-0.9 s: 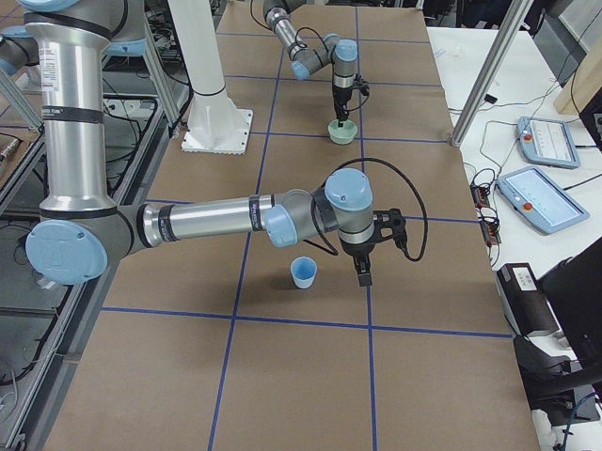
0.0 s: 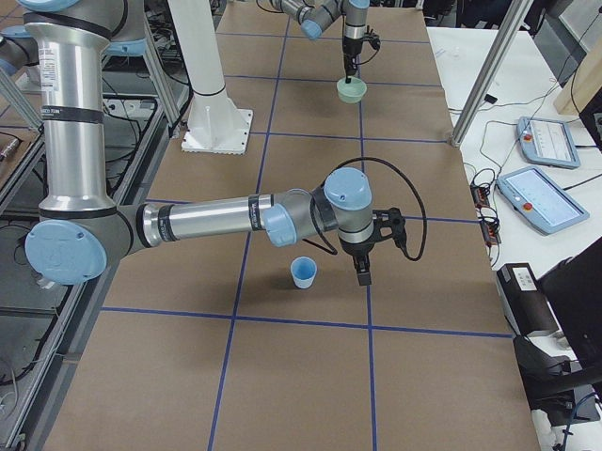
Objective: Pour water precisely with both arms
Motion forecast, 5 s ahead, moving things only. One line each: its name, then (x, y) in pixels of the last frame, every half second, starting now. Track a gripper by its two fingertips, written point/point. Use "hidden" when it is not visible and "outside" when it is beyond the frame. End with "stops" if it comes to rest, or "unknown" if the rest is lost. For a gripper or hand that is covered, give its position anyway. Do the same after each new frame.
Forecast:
light green bowl: (352, 90) (342, 74) (333, 57) (328, 51) stops
robot's left gripper: (346, 88)/(346, 88) (333, 56)/(333, 56) (328, 44)/(328, 44) (326, 49)/(326, 49) (328, 45)/(327, 49) (335, 32)/(333, 40) (352, 5)/(347, 14) outside/(346, 1) outside/(342, 2) outside/(339, 2) outside
robot's right gripper: (360, 249)/(365, 280) (359, 247)/(365, 278) (359, 248)/(364, 279) (359, 247)/(364, 279) (359, 247)/(365, 278) (352, 257)/(357, 289) (348, 261)/(351, 293) (345, 259)/(344, 291) (337, 264)/(337, 298) (331, 273)/(332, 307) (329, 277)/(331, 312)

